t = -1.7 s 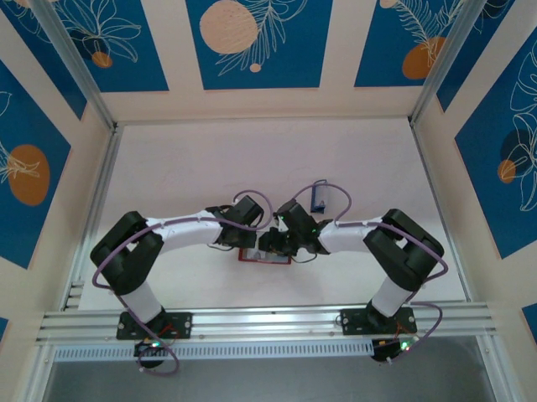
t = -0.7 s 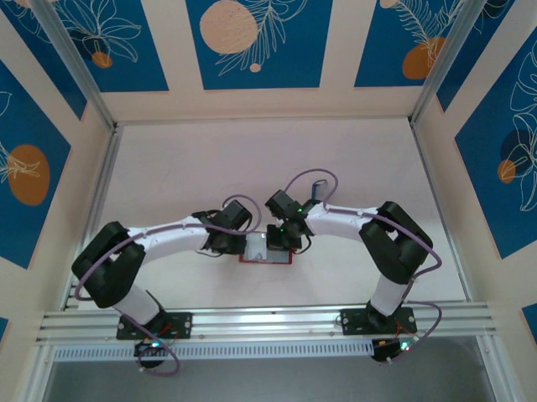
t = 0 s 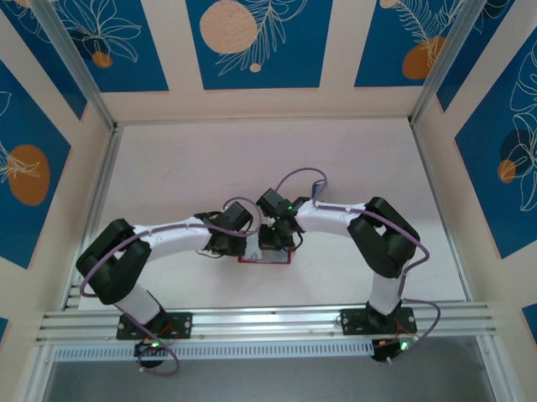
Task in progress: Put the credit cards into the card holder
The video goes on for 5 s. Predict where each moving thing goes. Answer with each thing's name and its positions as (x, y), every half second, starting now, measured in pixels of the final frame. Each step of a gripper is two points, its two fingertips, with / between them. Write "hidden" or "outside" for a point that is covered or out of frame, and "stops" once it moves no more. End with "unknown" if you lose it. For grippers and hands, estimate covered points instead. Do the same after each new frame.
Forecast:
robot's left gripper: (236, 249)/(238, 249) (236, 249)/(238, 249) (233, 247)/(236, 247) (248, 234)/(251, 234) (249, 242)/(250, 242) (251, 241)/(253, 241) (250, 241)/(251, 241) (241, 242)/(243, 242) (231, 250)/(233, 250) (234, 243)/(244, 245) (255, 248)/(264, 253)
robot's right gripper: (264, 249)/(264, 249) (261, 249)/(262, 249) (270, 234)/(270, 234) (278, 231)/(281, 231) (274, 239)/(278, 238) (278, 234)/(280, 234) (279, 235)/(280, 235) (273, 236)/(274, 236) (265, 238)/(266, 238) (261, 239)/(262, 239) (260, 239)/(261, 239)

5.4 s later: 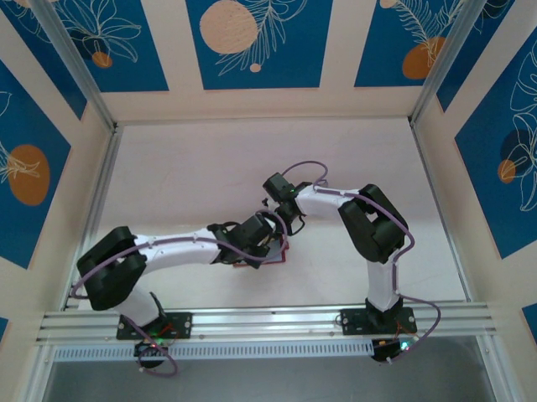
red card holder: (259, 249) (256, 248) (252, 247) (251, 246) (251, 246) (255, 242) (258, 238) stops
robot's left gripper: (259, 251)/(259, 251) (259, 247)/(259, 247) (248, 254)/(248, 254) (246, 245)/(246, 245) (222, 248)/(226, 248) (223, 233)/(228, 233) (242, 233)/(247, 234) (240, 233)/(243, 234) stops
robot's right gripper: (260, 239)/(261, 239) (275, 215)/(279, 216) (274, 231)/(274, 231) (267, 240)/(267, 241) (265, 244)/(265, 244) (267, 240)/(268, 240) (271, 228)/(271, 228) (293, 201)/(295, 201) (325, 192)/(330, 194) (326, 190)/(331, 193) (324, 191)/(327, 192)

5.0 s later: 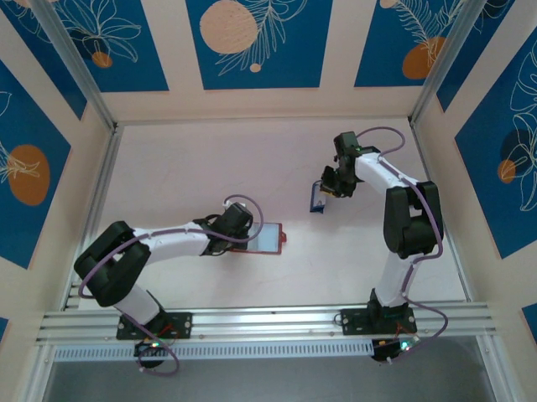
white patterned credit card: (320, 195) (317, 192) (314, 188) (286, 189) (256, 218) (255, 224) (257, 225) (259, 228) (261, 232) (263, 235) (262, 237)
robot's right gripper: (324, 191)/(327, 192) (320, 188)/(323, 189) (318, 191)/(318, 191) (289, 185)/(289, 185) (258, 215)/(258, 215) (257, 219)/(257, 219) (259, 222)/(259, 222) (259, 225)/(259, 225) (261, 228)/(261, 228) (265, 229)/(265, 229) (268, 233)/(268, 233)

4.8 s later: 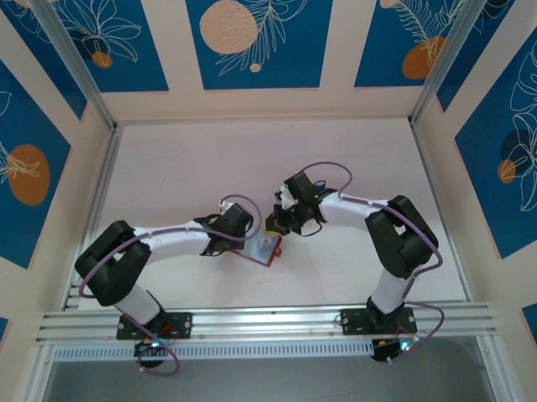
white patterned credit card: (263, 236) (261, 239) (260, 241) (259, 243) (260, 247) (260, 249) (260, 250) (258, 250) (254, 242) stops
robot's right gripper: (266, 231)/(266, 231) (263, 233)/(263, 233) (260, 237)/(261, 237) (260, 238)/(260, 238) (260, 241)/(260, 241) (260, 243)/(260, 243) (260, 246)/(260, 246) (259, 245)/(259, 245) (257, 235)/(257, 236) (253, 236)/(254, 236) (252, 236)/(253, 236)

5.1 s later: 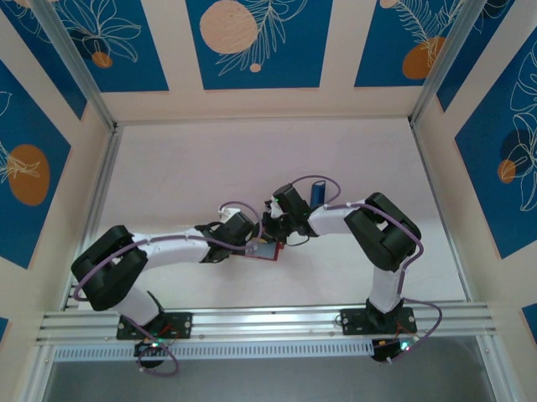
white patterned credit card: (253, 240) (253, 240) (253, 240) (250, 240) (248, 240) (248, 240) (247, 240) (246, 240) (243, 241) (240, 241) (237, 242)
robot's left gripper: (233, 240)/(234, 240) (233, 240)/(234, 240) (233, 240)/(234, 240) (233, 240)/(235, 240) (233, 240)/(235, 240) (233, 240)/(234, 240) (233, 240)/(234, 240) (233, 240)/(234, 240) (230, 242)/(232, 242) (219, 241)/(220, 241) (219, 246)/(219, 246)
robot's right gripper: (252, 236)/(253, 236) (253, 237)/(253, 237) (257, 235)/(257, 236) (253, 237)/(253, 237) (252, 239)/(257, 241) (261, 236)/(261, 236) (263, 242)/(263, 242) (257, 241)/(257, 241) (251, 243)/(251, 243) stops

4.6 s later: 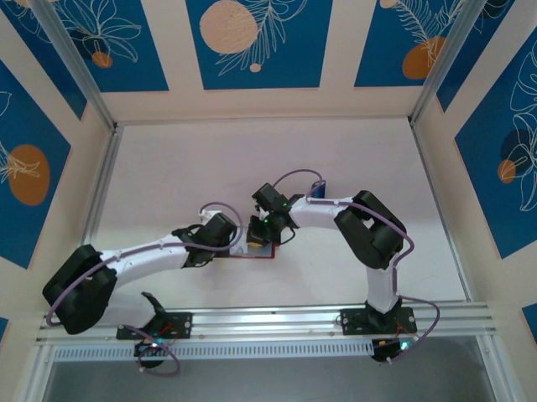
red card holder: (248, 242) (247, 243) (247, 243) (247, 243) (248, 242) (249, 242) (250, 240) (232, 241) (220, 248) stops
white patterned credit card: (239, 241) (237, 242) (235, 242) (236, 242) (236, 243) (237, 243) (240, 241) (227, 243) hidden hidden hidden
robot's left gripper: (217, 242)/(217, 242) (219, 247)/(219, 247) (220, 247)/(220, 247) (219, 247)/(220, 247) (221, 247)/(224, 247) (222, 249)/(225, 249) (226, 246)/(228, 246) (203, 248)/(209, 247) (188, 259)/(188, 259) (186, 255)/(186, 255) (193, 235)/(194, 235)
robot's right gripper: (250, 243)/(250, 243) (249, 244)/(249, 244) (244, 245)/(244, 245) (246, 242)/(246, 242) (266, 233)/(277, 233) (276, 235)/(280, 235) (273, 229)/(273, 229) (246, 219)/(246, 219) (210, 234)/(210, 234) (214, 229)/(223, 230) (230, 229)/(239, 230)

